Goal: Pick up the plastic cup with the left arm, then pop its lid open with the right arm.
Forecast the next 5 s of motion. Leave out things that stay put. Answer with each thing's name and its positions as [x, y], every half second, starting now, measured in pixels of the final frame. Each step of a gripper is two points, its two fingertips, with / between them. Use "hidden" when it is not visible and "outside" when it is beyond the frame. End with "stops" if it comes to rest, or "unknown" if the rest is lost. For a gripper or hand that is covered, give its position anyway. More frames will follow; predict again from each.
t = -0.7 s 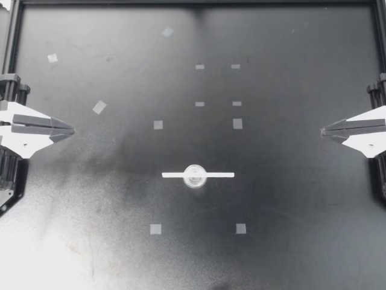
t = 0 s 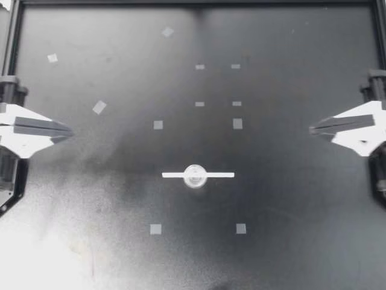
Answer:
clear plastic lid: [195, 176] [195, 176] [195, 176] [195, 176] [195, 176] [195, 176] [196, 177] [200, 179] [202, 182] [202, 181] [197, 173]
robot's left gripper: [67, 132]/[67, 132] [129, 146]/[129, 146] [151, 155]/[151, 161] [160, 149]/[160, 178] [172, 154]/[171, 185] [180, 158]/[179, 189] [185, 159]/[184, 190] [187, 159]/[187, 190] [192, 164]/[191, 195] [194, 173]/[194, 186] [195, 162]/[194, 176]
robot's right gripper: [316, 127]/[316, 127] [236, 148]/[236, 148] [219, 166]/[219, 166] [210, 171]/[210, 171] [206, 174]/[206, 174] [205, 172]/[205, 172] [210, 172]/[210, 172] [212, 173]/[212, 173] [210, 173]/[210, 173] [210, 173]/[210, 173] [226, 171]/[236, 156]

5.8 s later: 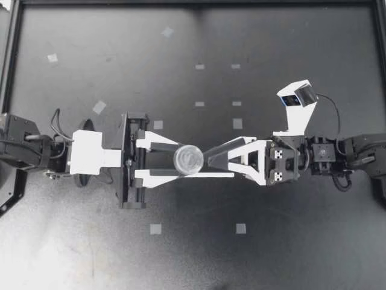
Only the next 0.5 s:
clear plastic lid: [189, 159] [197, 198]
robot's right gripper: [220, 161]/[208, 155] [239, 159]/[216, 139]

